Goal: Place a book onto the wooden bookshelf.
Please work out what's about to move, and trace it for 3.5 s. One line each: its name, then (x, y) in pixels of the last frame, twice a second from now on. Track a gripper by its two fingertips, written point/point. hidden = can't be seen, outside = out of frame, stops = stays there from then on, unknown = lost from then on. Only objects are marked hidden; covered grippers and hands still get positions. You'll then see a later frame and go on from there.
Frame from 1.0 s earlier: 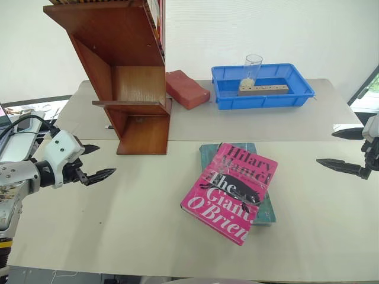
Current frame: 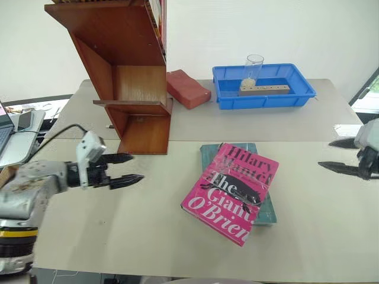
pink paperback book: (230, 191) (226, 191) (215, 192) (210, 189) (230, 121) (181, 67) (154, 95) (150, 94)
left gripper: (134, 157)/(144, 176) (179, 171)/(184, 179) (197, 179)/(196, 185) (199, 176)/(197, 183) (211, 126)/(207, 131) (174, 60)/(173, 72) (147, 86)/(145, 99) (143, 86)/(142, 104)
right gripper: (328, 144)/(317, 163) (291, 172)/(290, 174) (258, 171)/(258, 173) (245, 170)/(245, 172) (303, 146)/(303, 147) (283, 108)/(283, 110) (262, 104)/(262, 106) (264, 105)/(264, 106)

